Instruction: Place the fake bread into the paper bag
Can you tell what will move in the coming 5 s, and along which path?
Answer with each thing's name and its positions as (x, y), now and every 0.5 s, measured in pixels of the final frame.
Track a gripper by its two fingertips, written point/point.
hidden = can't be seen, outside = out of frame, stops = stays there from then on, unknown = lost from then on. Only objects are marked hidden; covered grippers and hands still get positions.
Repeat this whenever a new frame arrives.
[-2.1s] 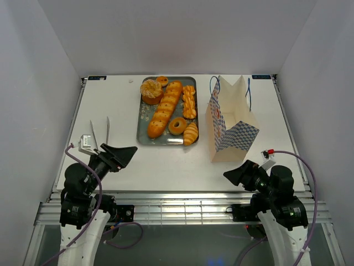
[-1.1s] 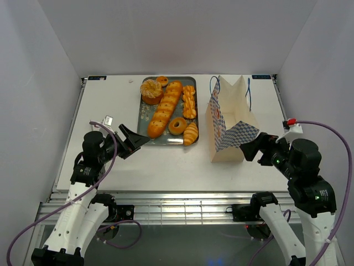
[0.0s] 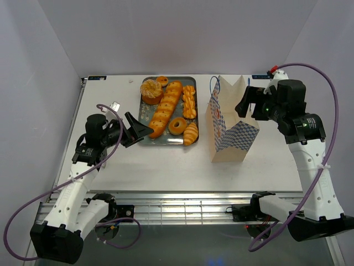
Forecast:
robot's left gripper: (143, 137)/(153, 130) (162, 132)/(175, 127) (175, 136)/(190, 133) (145, 128)/(162, 123) (97, 144)/(113, 134) (92, 155)/(107, 145) (93, 155)/(108, 145) (95, 153)/(109, 145) (95, 151)/(107, 144) (96, 148)/(107, 142) (97, 147)/(106, 141)
robot's right gripper: (237, 107)/(257, 109) (239, 106)/(261, 106) (238, 115)/(259, 115) (233, 119)/(252, 117) (222, 130)/(238, 125) (220, 135)/(234, 127) (221, 134)/(236, 126) (221, 134)/(236, 126) (222, 134)/(237, 126) stops

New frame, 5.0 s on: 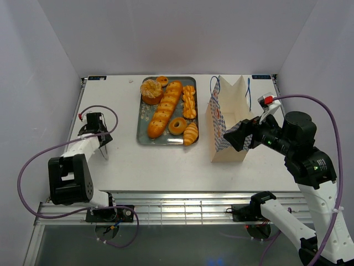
metal tongs: (101, 136) (101, 124) (109, 123) (120, 117) (138, 119) (159, 139) (164, 149) (168, 149) (169, 146) (174, 147) (176, 144)
robot's left gripper: (97, 146)/(106, 141) (96, 131)/(105, 126) (104, 131)/(112, 126) (111, 122)/(118, 118) (135, 127)/(141, 123) (151, 146)/(156, 142) (158, 155)/(164, 151) (160, 153)/(167, 150) (161, 151)/(169, 149) (165, 153)/(173, 151) (170, 149)/(175, 148)
robot's right gripper: (224, 134)/(240, 126) (223, 130)/(239, 122) (221, 128)/(237, 121) (221, 127)/(237, 121) stops

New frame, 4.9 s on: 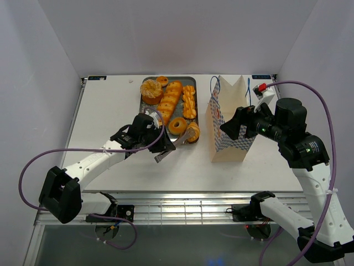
metal tongs: (176, 145) (180, 140) (184, 135) (188, 131) (192, 126) (197, 122) (201, 117) (205, 112) (209, 108) hidden hidden
striped fake croissant: (192, 132) (198, 127) (204, 123) (209, 118) (215, 113) (220, 108) (226, 104) (232, 99) (237, 95) hidden hidden
robot's left gripper: (169, 150)/(175, 148) (168, 147)/(172, 146) (162, 136)/(166, 136) (163, 120)/(167, 121) (169, 106)/(171, 108) (193, 110)/(196, 110) (197, 112)/(200, 111) (199, 111)/(203, 111) (200, 115)/(204, 115) (200, 119)/(204, 119) (202, 116)/(209, 115)
robot's right gripper: (221, 126)/(237, 120) (230, 118)/(250, 116) (238, 108)/(261, 109) (236, 93)/(255, 94) (249, 87)/(258, 88) (254, 87)/(255, 87) stops

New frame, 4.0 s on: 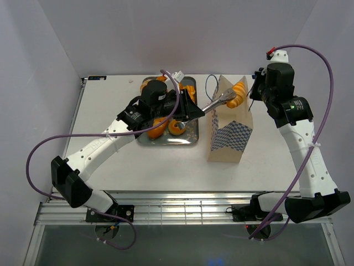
robot's left gripper: (200, 114)/(204, 114) (199, 118)/(203, 118) (202, 116)/(208, 116) (201, 113)/(212, 112) (196, 103)/(202, 103) (189, 105)/(198, 106) (173, 92)/(189, 93) (188, 78)/(203, 79) (195, 86)/(208, 83) (203, 85)/(213, 82) (207, 85)/(216, 82)
robot's right gripper: (254, 87)/(254, 87) (254, 88)/(254, 88) (254, 87)/(254, 88) (254, 88)/(254, 88) (252, 90)/(252, 90) (248, 88)/(261, 89) (221, 89)/(229, 87) (219, 89)/(226, 91) (217, 106)/(228, 109) (219, 115)/(234, 119) (215, 124)/(232, 128)

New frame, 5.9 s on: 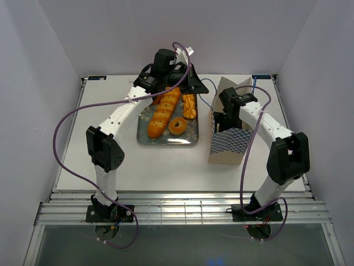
metal tongs: hidden hidden hidden (229, 121) (231, 122) (227, 121) (222, 120) (222, 120) (222, 121) hidden hidden
robot's left gripper: (209, 92)/(209, 92) (209, 93)/(209, 93) (208, 93)/(208, 93) (208, 93)/(208, 93) (204, 93)/(209, 92) (207, 91)/(212, 90) (208, 89)/(216, 87) (210, 92)/(212, 91) stops
robot's right gripper: (213, 140)/(229, 143) (220, 142)/(223, 142) (222, 127)/(224, 127) (229, 109)/(231, 110) (239, 105)/(241, 106) (247, 107)/(247, 107) (220, 104)/(234, 107) (222, 127)/(238, 129) (219, 137)/(233, 139) (224, 140)/(227, 140) (225, 119)/(225, 119)

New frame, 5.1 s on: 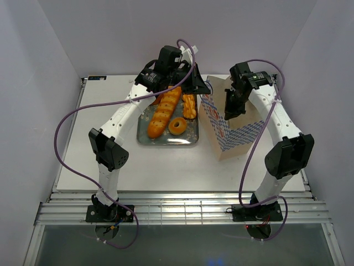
robot's left gripper: (210, 92)/(210, 92) (208, 92)/(208, 92) (209, 90)/(209, 90) (207, 89)/(207, 89) (205, 89)/(205, 89) (206, 90)/(206, 90) (200, 88)/(200, 88) (199, 89)/(199, 89) stops
robot's right gripper: (226, 119)/(226, 119) (234, 110)/(234, 110) (229, 109)/(234, 110) (222, 109)/(240, 110) (213, 110)/(229, 109) (213, 112)/(231, 113) (214, 110)/(232, 111) (221, 109)/(237, 109) (217, 117)/(234, 116) (213, 123)/(231, 122) (212, 126)/(230, 125)

